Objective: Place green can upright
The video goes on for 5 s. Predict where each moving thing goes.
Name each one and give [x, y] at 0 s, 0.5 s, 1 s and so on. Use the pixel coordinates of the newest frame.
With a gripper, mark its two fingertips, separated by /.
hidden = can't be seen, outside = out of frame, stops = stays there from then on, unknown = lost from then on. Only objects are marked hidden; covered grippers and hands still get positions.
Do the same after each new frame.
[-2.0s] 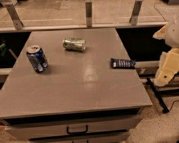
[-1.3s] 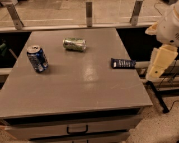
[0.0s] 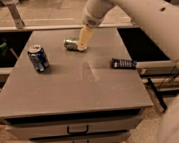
green can: [74, 45] [74, 45] [74, 45] [73, 43] [71, 37] [66, 30] [60, 30] [59, 35] [61, 39] [60, 40] [64, 41]
robot gripper: [81, 49]/[84, 29] [70, 51]/[74, 33] [64, 54]/[69, 37] [65, 50]/[68, 39] [62, 42]/[66, 32] [56, 36]/[60, 23] [50, 34]/[56, 19] [50, 37]/[56, 22] [52, 40]/[58, 27] [51, 42]/[57, 28] [56, 44]/[62, 29]

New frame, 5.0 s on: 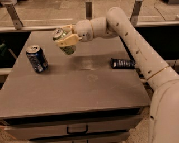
green can: [64, 41] [68, 45] [72, 47] [71, 50] [66, 55] [60, 58] stops
blue Pepsi can: [37, 59] [37, 59] [37, 59] [37, 59] [34, 60] [31, 60] stops
robot gripper: [56, 44]/[62, 29] [61, 46]/[66, 32] [65, 48]/[71, 35] [70, 53]/[70, 37] [76, 55]/[75, 35] [79, 55]/[80, 31] [74, 54]/[76, 30] [67, 57]/[70, 34] [64, 58]/[66, 36] [59, 62]/[62, 40] [57, 64]/[59, 42]

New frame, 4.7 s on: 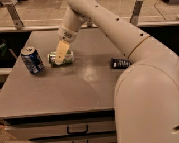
green can: [60, 58] [60, 58] [60, 56] [58, 52] [55, 46] [53, 40] [57, 37] [66, 37] [77, 45] [86, 53] [91, 60]
robot gripper: [58, 63]/[60, 41] [57, 64]/[58, 43] [57, 61]/[58, 49] [55, 57]/[56, 45] [52, 51]/[55, 39] [49, 44]/[52, 31] [54, 41]/[56, 26] [63, 42]/[65, 25] [74, 50]/[78, 33] [83, 59]/[87, 41] [89, 65]/[94, 49]

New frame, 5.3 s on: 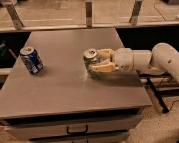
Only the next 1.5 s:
green can: [93, 63] [95, 65] [96, 66] [96, 66]
robot gripper: [90, 67]/[96, 52] [94, 71]/[98, 52] [100, 78]/[101, 49] [112, 67]/[117, 27]

